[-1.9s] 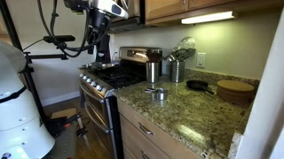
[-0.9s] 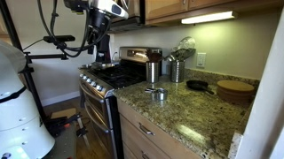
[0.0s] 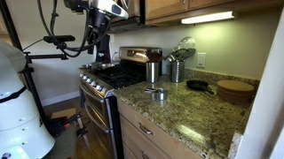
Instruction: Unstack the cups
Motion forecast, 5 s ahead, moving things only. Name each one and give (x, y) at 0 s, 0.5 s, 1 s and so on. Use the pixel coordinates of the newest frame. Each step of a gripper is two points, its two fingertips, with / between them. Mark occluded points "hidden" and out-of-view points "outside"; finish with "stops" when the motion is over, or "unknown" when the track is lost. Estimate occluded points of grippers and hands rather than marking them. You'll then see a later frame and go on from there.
gripper: (99, 62)/(91, 55) (99, 62)/(91, 55) (100, 62)/(92, 55) (113, 65)/(104, 60) (125, 72)/(114, 69) (134, 76)/(122, 76) (142, 78)/(131, 79) (148, 79)/(136, 82) (154, 81)/(142, 86) (160, 87)/(148, 91) (164, 88)/(153, 92)

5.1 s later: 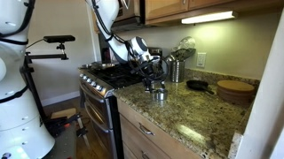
large steel measuring cup: (159, 94) (160, 94) (163, 94) (165, 94) (166, 94) (170, 94) (172, 94) stops
small steel measuring cup: (158, 92) (160, 92) (163, 92) (165, 91) (166, 91) (170, 91) (172, 92) stops
gripper: (164, 88)/(153, 93) (165, 88)/(154, 93) (166, 91)/(159, 94) (164, 93)/(163, 94) (165, 93)/(164, 94) (168, 90)/(166, 91) (170, 87)/(169, 88) (171, 81)/(169, 82) (171, 81)/(165, 85) (168, 82)/(158, 89) (167, 85)/(157, 91)

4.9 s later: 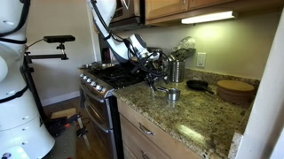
small steel measuring cup: (172, 92) (172, 92) (172, 92) (172, 92) (172, 92) (172, 92) (174, 92) (175, 87) (176, 82) (167, 82) (158, 82)
gripper: (167, 84)/(157, 90) (169, 87)/(158, 93) (173, 86)/(163, 93) (175, 89)/(165, 96) (177, 91)/(169, 98) (176, 94)/(174, 96) (176, 95)/(175, 96) (178, 91)/(177, 92) (178, 85)/(177, 87) (167, 86)/(165, 87) (157, 86)/(156, 87)

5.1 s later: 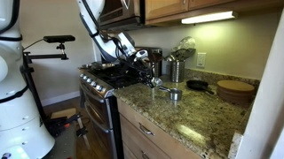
small steel measuring cup: (156, 82) (153, 87) (152, 89) (152, 92) (151, 95) (150, 98) (150, 99) (150, 99) stops
gripper: (155, 86)/(154, 87) (151, 90)/(150, 91) (150, 93)/(149, 94) (150, 95)/(149, 97) (149, 99)/(148, 100) (149, 101)/(147, 102) (149, 102)/(148, 103) (151, 101)/(149, 103) (153, 98)/(147, 105) (156, 93)/(148, 102) (159, 87)/(150, 96)

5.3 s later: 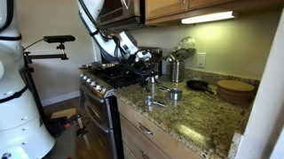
gripper: (159, 84)/(150, 92) (158, 80)/(150, 85) (162, 74)/(155, 76) (163, 72)/(158, 71) (163, 76)/(161, 74) (163, 82)/(162, 79) (164, 86)/(164, 83) (165, 90)/(165, 86) (165, 90)/(166, 86) (166, 92)/(166, 90) (165, 91)/(166, 90)

